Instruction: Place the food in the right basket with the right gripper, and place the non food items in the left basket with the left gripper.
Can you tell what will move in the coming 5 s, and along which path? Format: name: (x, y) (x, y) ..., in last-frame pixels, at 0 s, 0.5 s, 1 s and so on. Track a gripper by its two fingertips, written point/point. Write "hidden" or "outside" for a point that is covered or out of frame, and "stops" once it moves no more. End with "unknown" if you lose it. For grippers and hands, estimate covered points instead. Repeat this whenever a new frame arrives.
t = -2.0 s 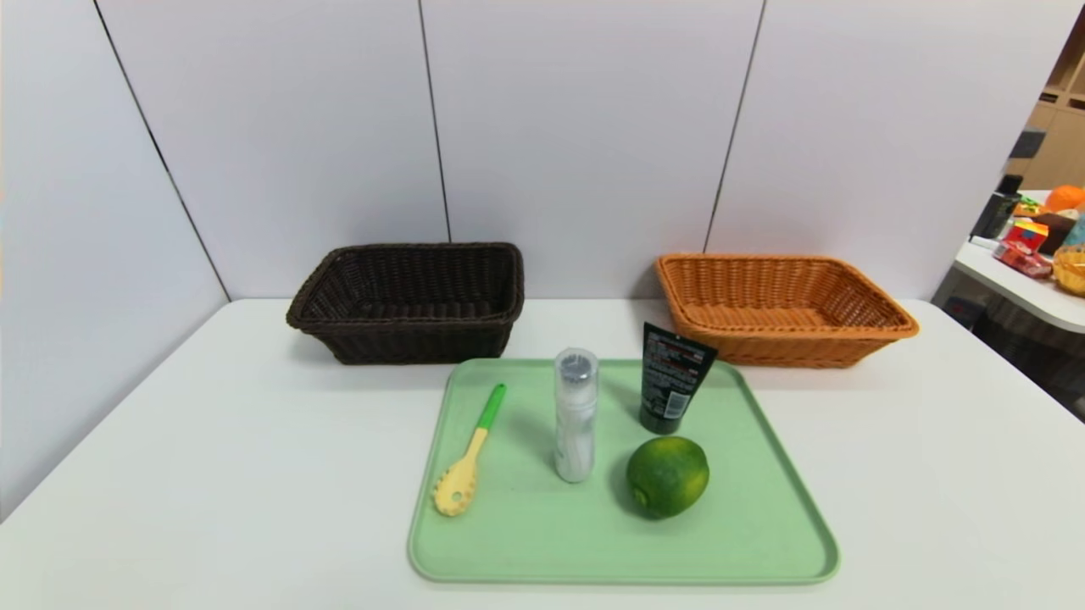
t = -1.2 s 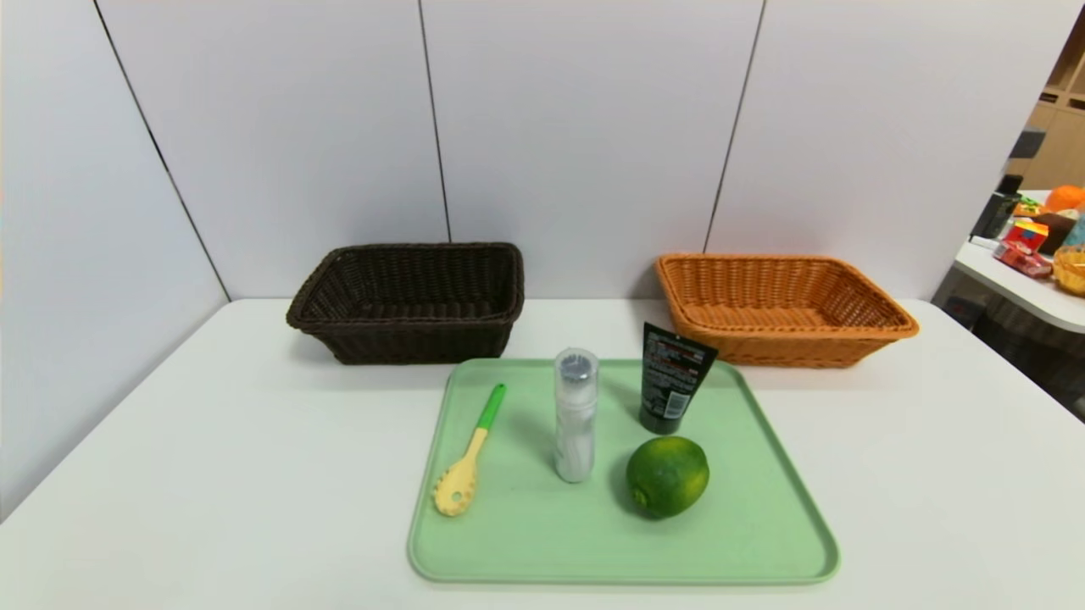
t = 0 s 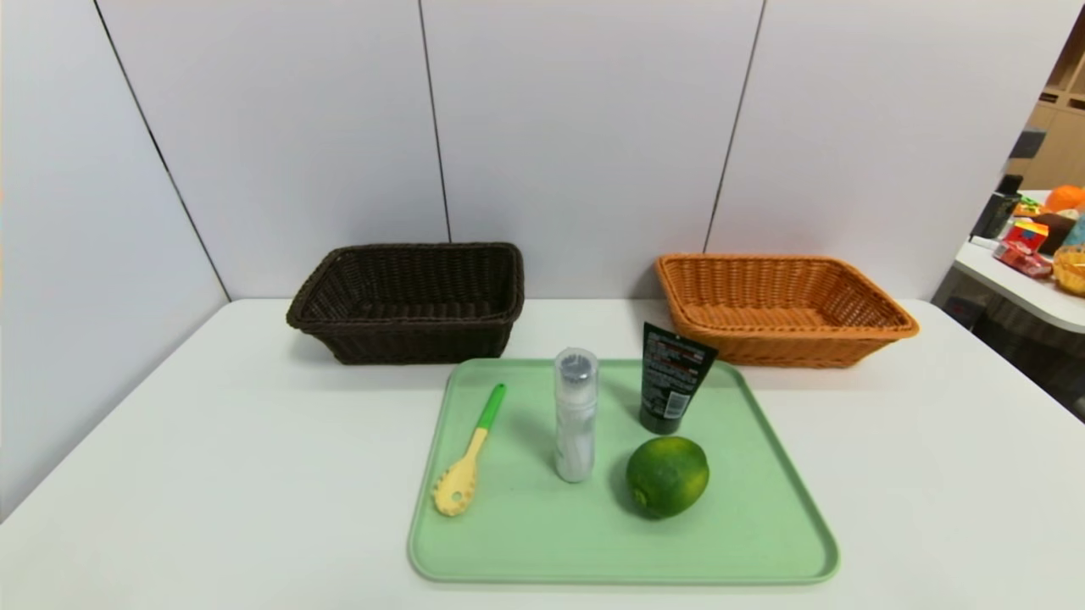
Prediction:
robot's left gripper: outside outside/(68, 385) (149, 337)/(240, 352) (173, 377)/(261, 394) (167, 381)/(256, 400) (160, 380)/(249, 400) stops
robot's right gripper: outside (1083, 389)/outside (878, 362)/(957, 324) (820, 391)/(896, 350) (795, 401)/(868, 356) (760, 403)/(834, 358) (729, 380)/(802, 341) (706, 376)/(777, 338) (685, 373)/(752, 336) (669, 366)/(732, 331) (664, 390)/(724, 354)

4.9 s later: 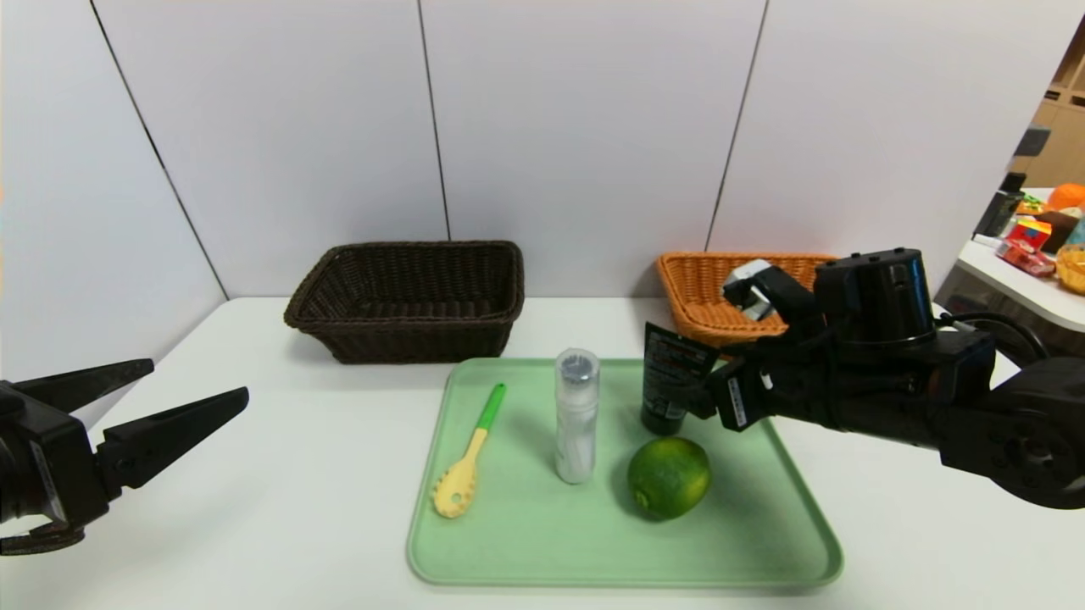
black cosmetic tube: (671, 374) (671, 374) (671, 374) (672, 374) (680, 371) (678, 368) (626, 367) (584, 373) stops
robot's right gripper: (664, 388)/(725, 352) (663, 409)/(722, 374) (657, 414)/(716, 379) (648, 411)/(706, 377) (665, 405)/(693, 388) (673, 397)/(689, 388) (677, 352)/(679, 351) (678, 351)/(679, 350) (679, 367)/(680, 366) (675, 353)/(676, 352) (654, 364)/(690, 342)

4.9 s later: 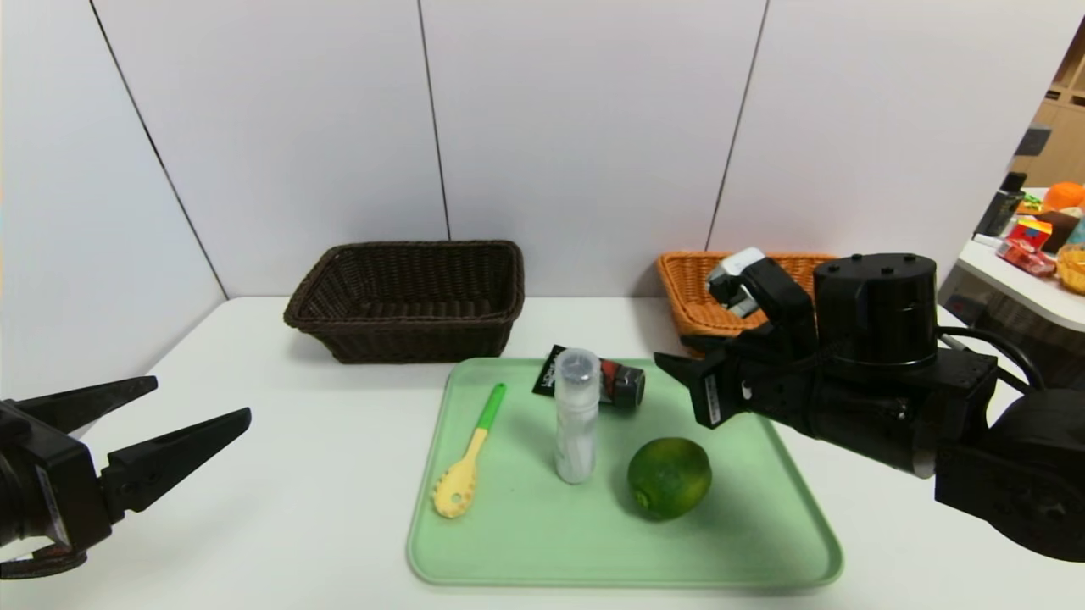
robot's right gripper: (660, 361)/(687, 345) (643, 370)/(695, 338) (639, 379)/(700, 338) (620, 364)/(679, 321) (634, 367)/(679, 318) (630, 377)/(664, 324) (623, 369)/(656, 319) (617, 379)/(649, 331) (598, 388)/(631, 336) stops

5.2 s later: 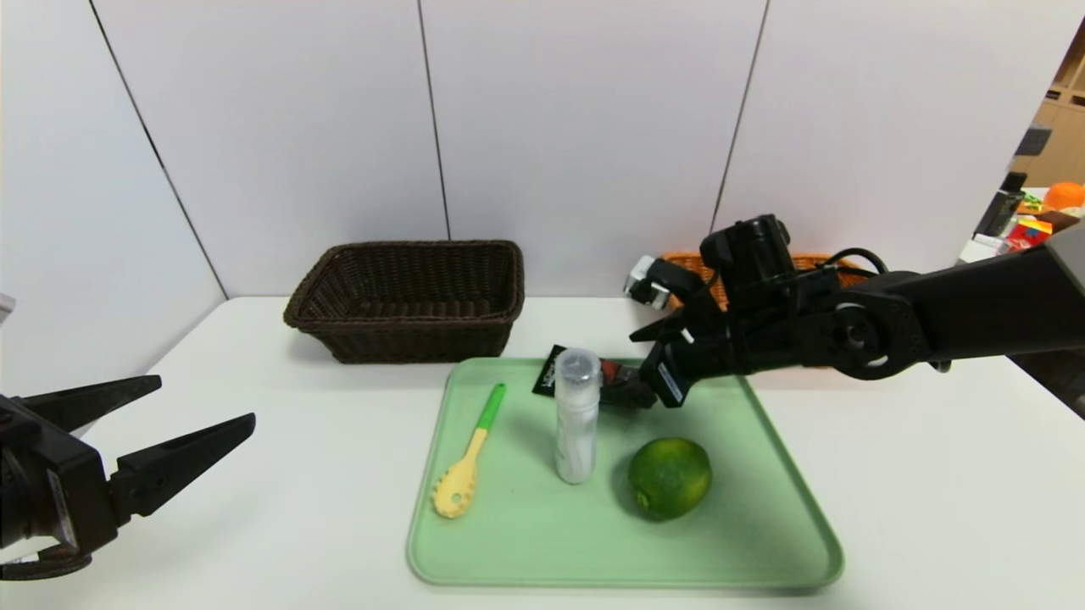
robot's right gripper: (602, 395)/(636, 341) (607, 404)/(639, 350) (607, 406)/(639, 351) (604, 405)/(637, 351) (603, 408)/(636, 353) (603, 413)/(635, 356) (604, 423)/(635, 367) (605, 422)/(633, 372) (611, 409)/(626, 383) (609, 407)/(623, 380) (609, 396)/(625, 369)

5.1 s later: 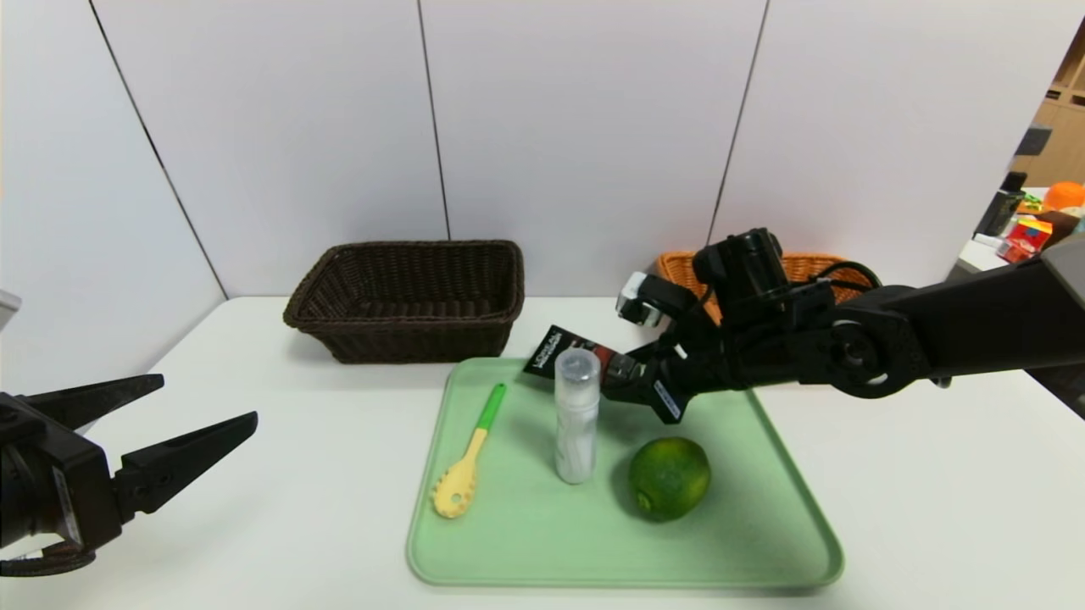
black cosmetic tube: (581, 364) (585, 345) (580, 306) (571, 257) (546, 231) (508, 226) (483, 225) (467, 239) (455, 231) (439, 217) (436, 221)
robot's left gripper: (164, 395)/(252, 425) (162, 393)/(251, 424) (161, 394)/(250, 425) (158, 393)/(247, 425) (156, 393)/(245, 424) (152, 393)/(242, 425) (151, 396)/(241, 427) (153, 401)/(242, 433) (156, 411)/(245, 444) (158, 417)/(247, 450) (160, 426)/(249, 460)
robot's right gripper: (610, 392)/(625, 365) (613, 377)/(629, 350) (613, 341)/(631, 313) (606, 286)/(627, 259) (567, 263)/(589, 236) (534, 260)/(556, 233) (507, 259)/(529, 233) (489, 276)/(510, 250) (476, 270)/(497, 245) (461, 251)/(484, 225) (456, 266)/(479, 241)

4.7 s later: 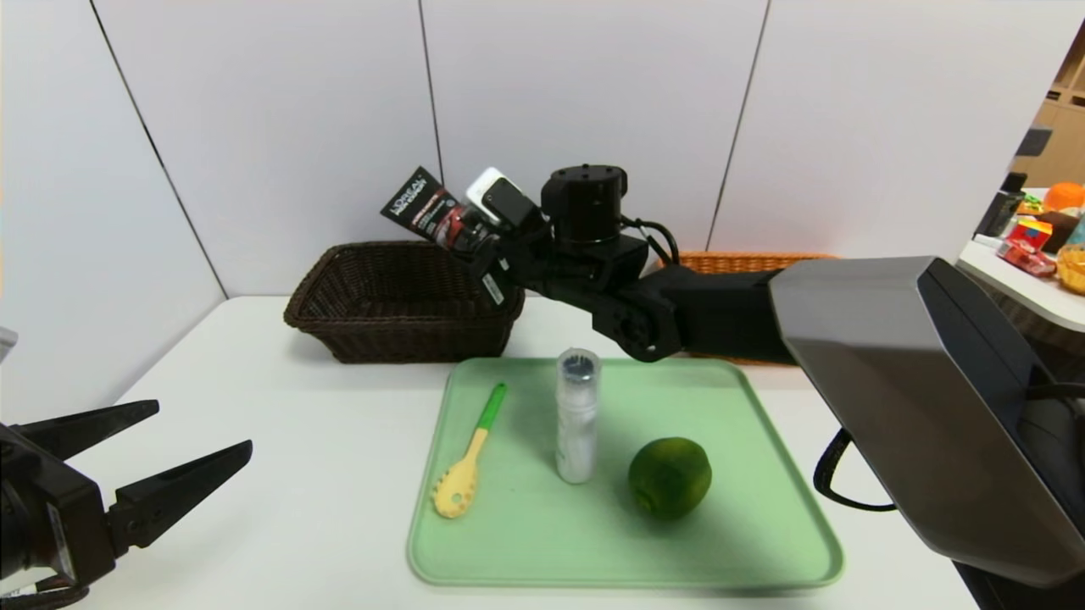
black cosmetic tube: (434, 213) (437, 224) (440, 235) (443, 247) (446, 274) (449, 300) (451, 312) stops
robot's left gripper: (159, 420)/(248, 453) (161, 430)/(249, 465) (161, 438)/(249, 474) (159, 443)/(248, 480) (160, 442)/(248, 479) (159, 443)/(248, 480) (158, 441)/(247, 478) (153, 441)/(242, 478) (151, 440)/(240, 478) (148, 442)/(238, 481) (134, 452)/(225, 494)
robot's right gripper: (458, 253)/(482, 228) (458, 270)/(480, 244) (459, 279)/(481, 254) (459, 280)/(481, 255) (463, 275)/(486, 251) (458, 280)/(496, 240) (464, 245)/(512, 197) (494, 247)/(547, 189) (604, 257)/(665, 189) (720, 329)/(791, 248) (736, 385)/(798, 290)

